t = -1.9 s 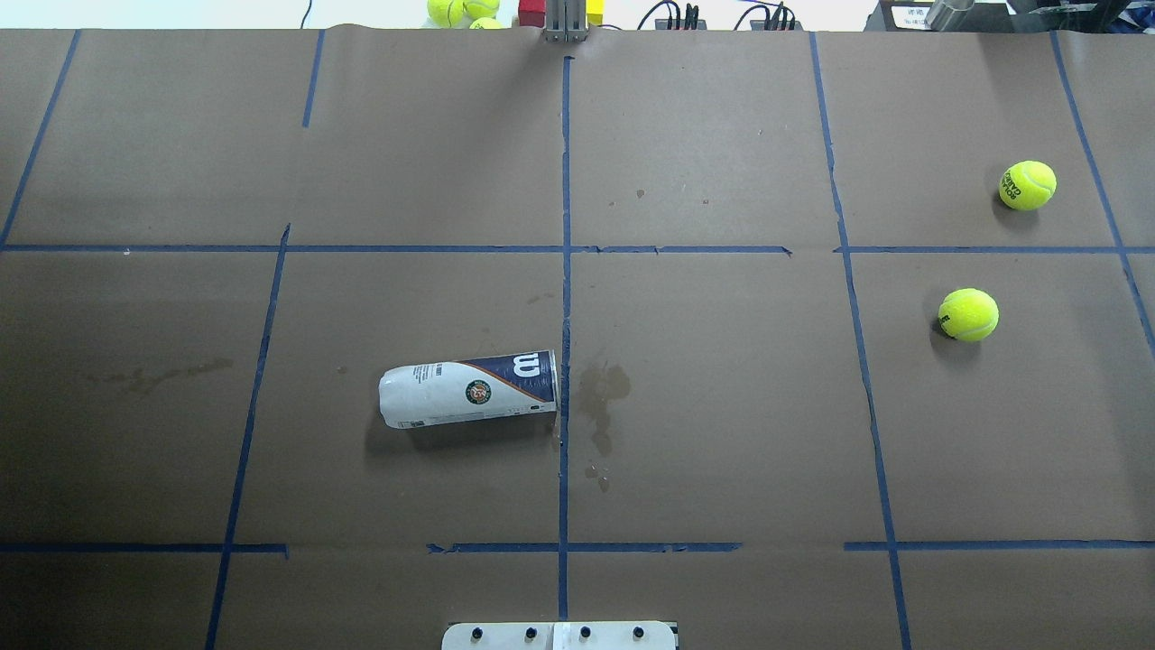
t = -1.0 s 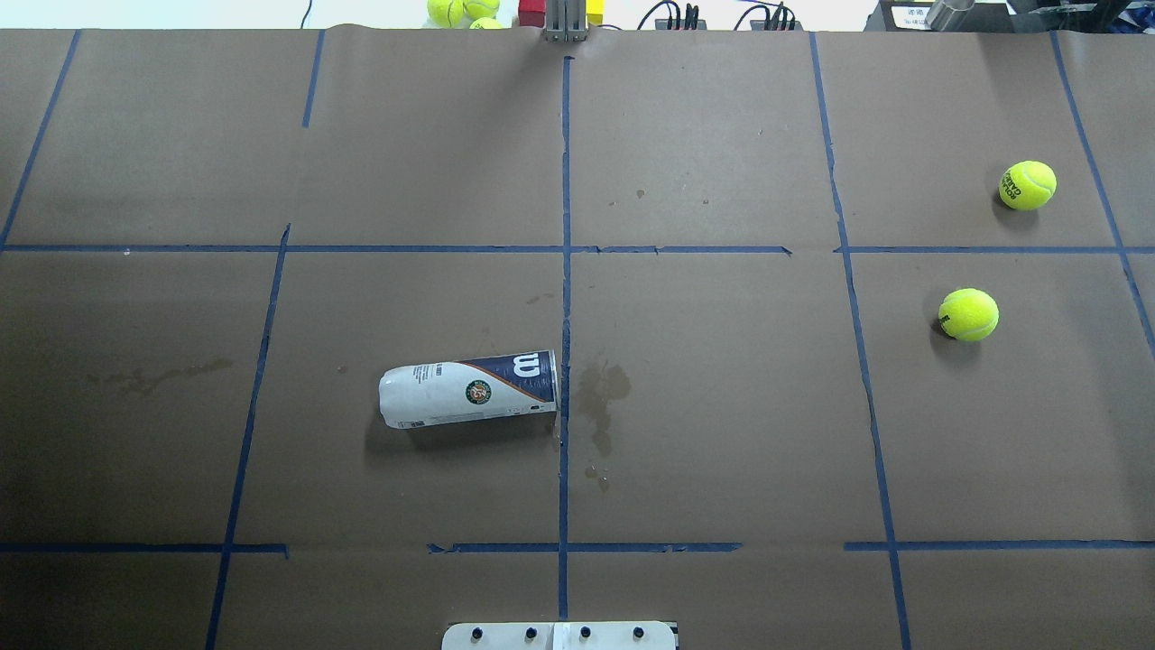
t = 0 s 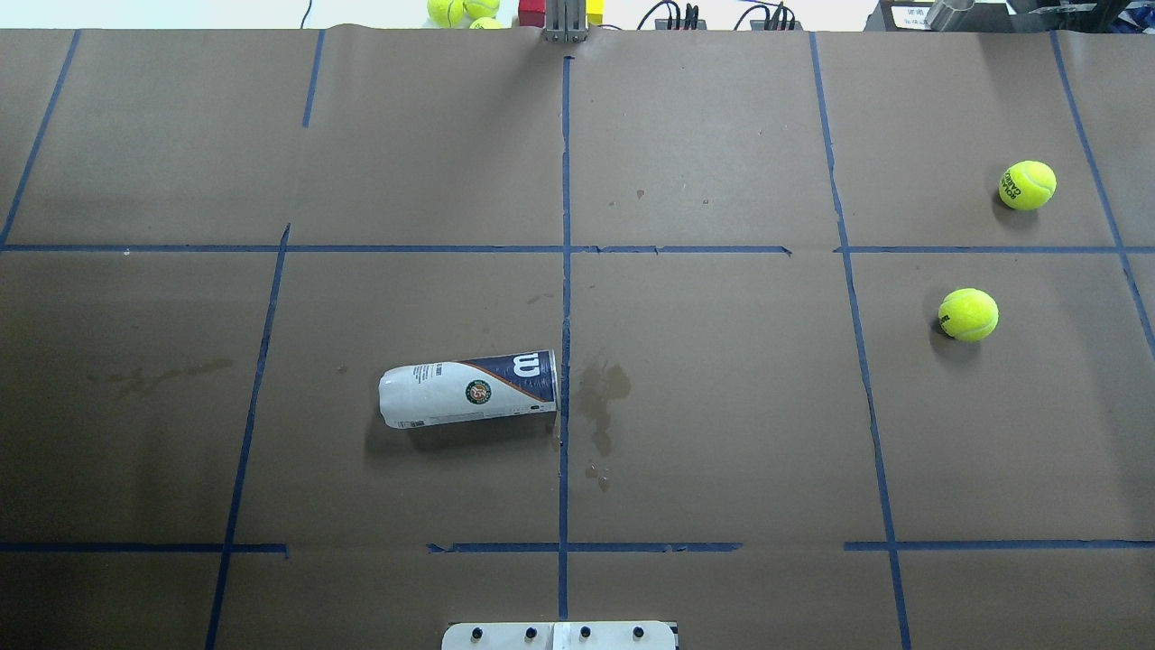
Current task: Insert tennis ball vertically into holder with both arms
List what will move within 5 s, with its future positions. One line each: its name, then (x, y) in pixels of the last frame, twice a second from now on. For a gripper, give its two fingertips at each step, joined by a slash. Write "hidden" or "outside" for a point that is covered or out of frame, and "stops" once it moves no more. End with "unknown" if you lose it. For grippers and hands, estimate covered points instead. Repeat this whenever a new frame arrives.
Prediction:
robot's left gripper: outside (121, 103)/(155, 161) (297, 162)/(320, 225) (402, 236)/(426, 298) (444, 247)/(471, 313) (460, 289)/(483, 361) (494, 327)/(511, 401) (513, 349)/(526, 421) (528, 349)/(542, 418) stops

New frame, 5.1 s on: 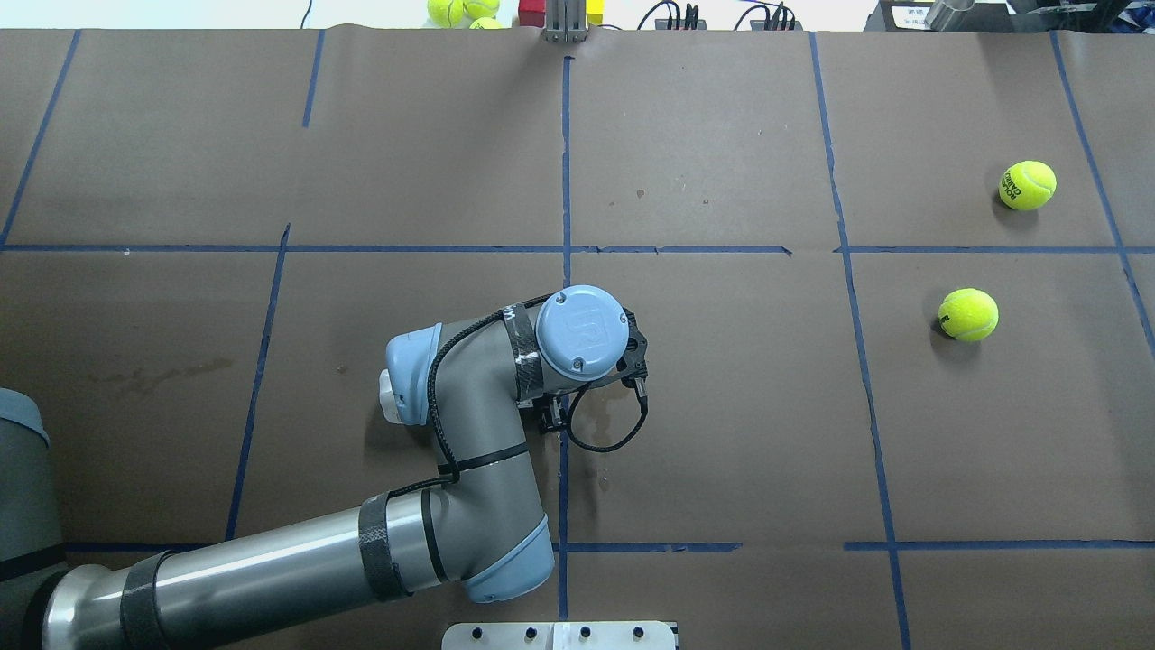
white and blue tennis ball can: (469, 386) (514, 361) (559, 336) (607, 307) (635, 271) (592, 254) (566, 281) (553, 301) (552, 308) stops
robot's left gripper: (526, 351)/(537, 411) (537, 350)/(547, 403) (584, 303)/(597, 361) (658, 249)/(682, 306) (677, 214)/(707, 276) (594, 203)/(624, 268) (562, 229)/(593, 284) (563, 255)/(594, 309) (562, 260)/(593, 314) stops
robot's right gripper: outside outside outside outside outside outside outside outside outside outside (1129, 248)/outside

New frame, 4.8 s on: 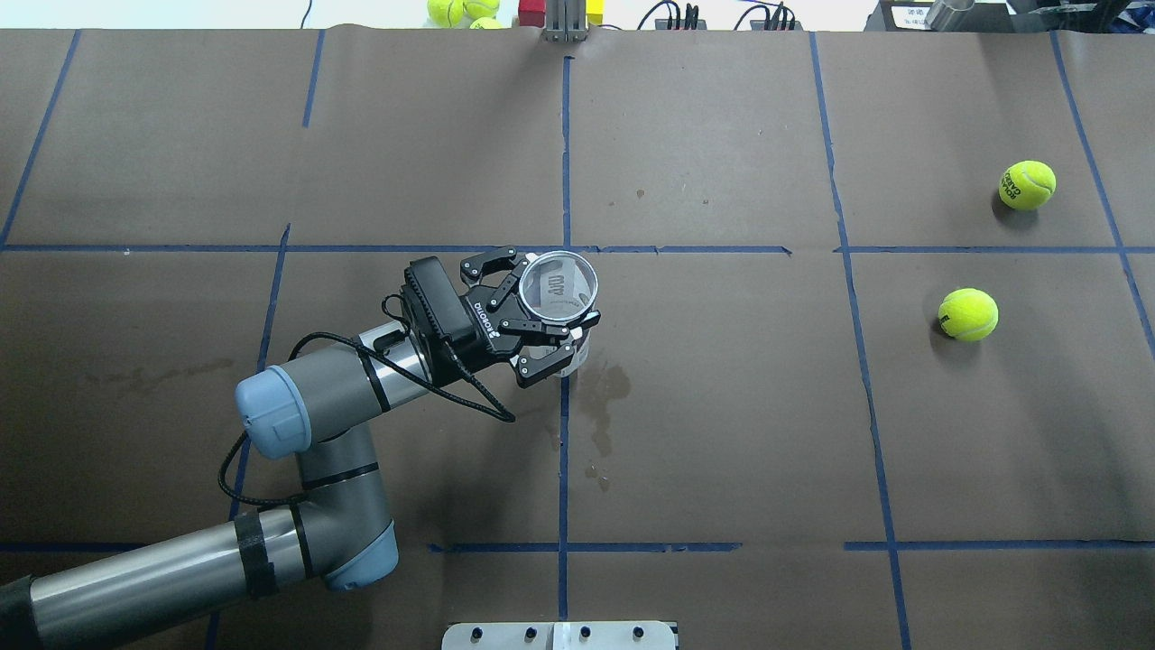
yellow tennis ball: (967, 314) (967, 314) (967, 314) (967, 314) (967, 314) (967, 313) (964, 308) (941, 301) (829, 286) (717, 272) (654, 270)
robot's right gripper: outside (1079, 261)/(1142, 240) (1023, 290)/(1086, 267) (969, 309)/(1028, 286) (951, 311)/(1008, 290) (940, 332)/(996, 310) (941, 332)/(993, 311) (931, 315)/(970, 297) (856, 279)/(901, 266) (685, 272)/(743, 269) (612, 277)/(676, 277)

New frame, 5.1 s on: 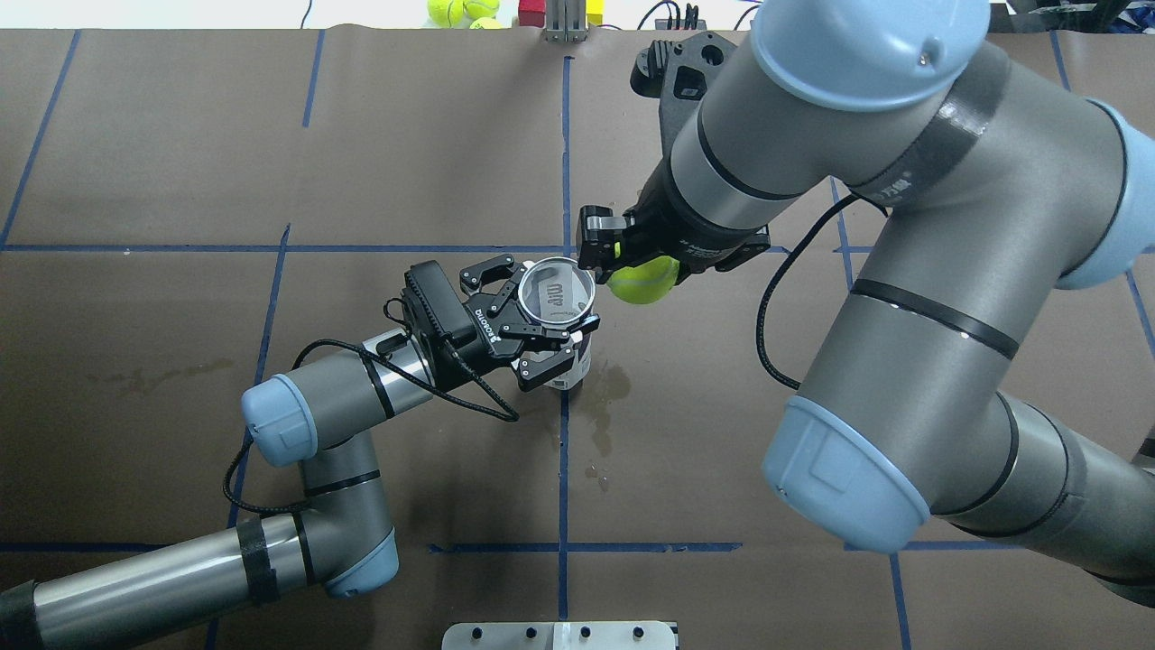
yellow tennis ball: (643, 271) (623, 262) (586, 244) (558, 235) (555, 256) (558, 299) (561, 332) hidden hidden hidden hidden
robot's right gripper: (604, 275)/(670, 276) (580, 265)/(647, 266) (530, 241)/(597, 242) (525, 239)/(589, 240) (520, 256)/(585, 254) (512, 266)/(590, 262) (505, 265)/(596, 260) (546, 228)/(636, 220) (711, 171)/(792, 150) (905, 161)/(974, 127) (1022, 180)/(1078, 141)

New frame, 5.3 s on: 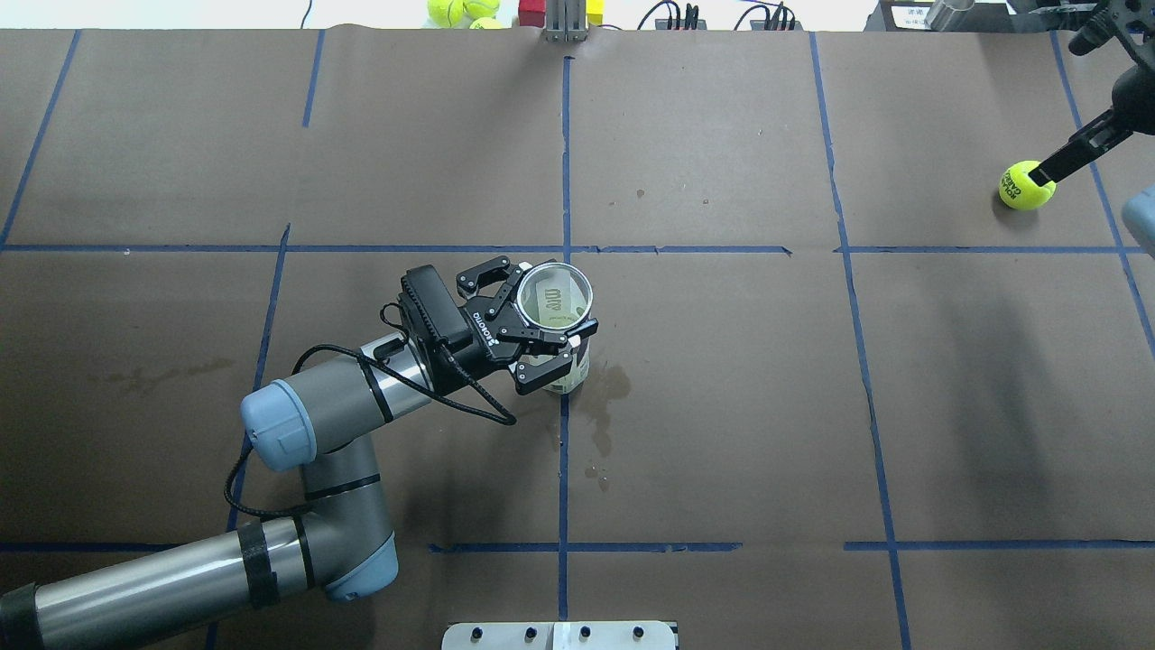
yellow tennis ball with black logo: (1027, 184) (1027, 184) (1027, 184) (1027, 184) (1027, 184) (1024, 181) (1021, 177) (1018, 174) (959, 138) (791, 141) (700, 207)
robot's right gripper: (1043, 180)/(1091, 142) (1056, 187)/(1099, 150) (1043, 190)/(1086, 154) (1032, 193)/(1074, 157) (1020, 201)/(1061, 164) (1014, 211)/(1056, 173) (1013, 216)/(1055, 178) (995, 187)/(1028, 161) (900, 150)/(938, 133) (765, 159)/(811, 153) (656, 230)/(713, 226)

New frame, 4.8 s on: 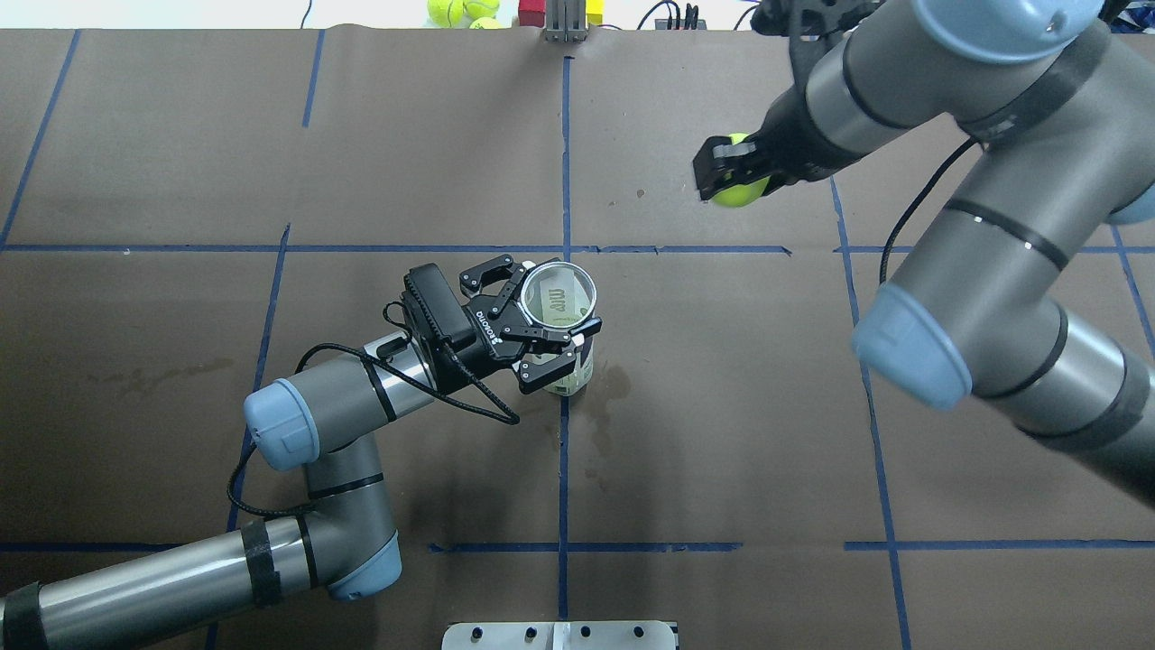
yellow tennis ball with black logo: (734, 172) (659, 249) (631, 272) (581, 265) (551, 258) (554, 258) (562, 313) (563, 323) stops
robot's left gripper: (563, 267)/(600, 321) (565, 265)/(602, 320) (570, 261)/(607, 319) (567, 264)/(604, 321) (567, 265)/(603, 322) (566, 264)/(603, 321) (566, 264)/(603, 321) (566, 264)/(603, 322) (561, 258)/(602, 321) (563, 244)/(608, 309) (567, 231)/(613, 300)
robot's right gripper: (705, 192)/(757, 187) (623, 268)/(684, 263) (599, 293)/(663, 287) (541, 283)/(605, 277) (513, 271)/(576, 265) (526, 275)/(588, 269) (522, 271)/(613, 262) (522, 271)/(614, 261) (527, 271)/(620, 260) (538, 264)/(632, 253) (598, 218)/(693, 203)

